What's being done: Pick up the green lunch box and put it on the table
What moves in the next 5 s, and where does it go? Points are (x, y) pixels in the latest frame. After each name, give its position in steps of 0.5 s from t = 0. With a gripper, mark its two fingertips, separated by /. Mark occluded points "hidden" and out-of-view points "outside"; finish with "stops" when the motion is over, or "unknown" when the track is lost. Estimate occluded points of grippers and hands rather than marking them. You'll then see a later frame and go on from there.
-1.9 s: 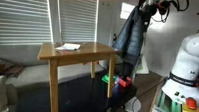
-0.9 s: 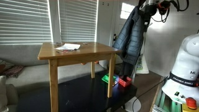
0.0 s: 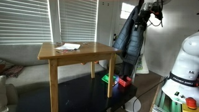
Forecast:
gripper: (140, 35)/(136, 32) (135, 40)/(129, 36) (131, 45)/(124, 42) (127, 53)/(120, 50) (127, 61)/(120, 58) (127, 63)/(120, 60) (127, 63)/(120, 61) (126, 68)/(119, 66) (123, 74)/(116, 71) (121, 76)/(115, 74) (120, 79)/(114, 76)

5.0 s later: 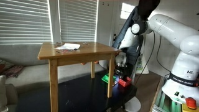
green plastic lunch box: (109, 79) (109, 79) (109, 79) (109, 79) (110, 78) (113, 76) (116, 74) (123, 69) (126, 59) (126, 55) (125, 49)
gripper: (120, 79)/(114, 76) (118, 80)/(113, 77) (117, 81)/(114, 79) (114, 80)/(114, 80) (114, 78)/(114, 78) (116, 75)/(116, 75) (123, 74)/(123, 74) (130, 69)/(130, 69) (133, 59)/(133, 59) (132, 52)/(131, 51) (132, 51)/(131, 50)

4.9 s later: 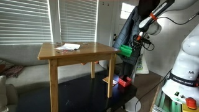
green plastic lunch box: (125, 51) (122, 36) (117, 25) (107, 28) (97, 35) (94, 36) (91, 39) (87, 42) stops
gripper: (132, 52)/(131, 51) (129, 37)/(129, 37) (124, 26)/(123, 26) (113, 29)/(113, 29) (106, 36)/(105, 35) (102, 36)/(101, 36) (100, 39)/(99, 39) (94, 42)/(93, 42) (91, 42)/(90, 41) (97, 32)/(92, 29) (112, 24)/(103, 22)

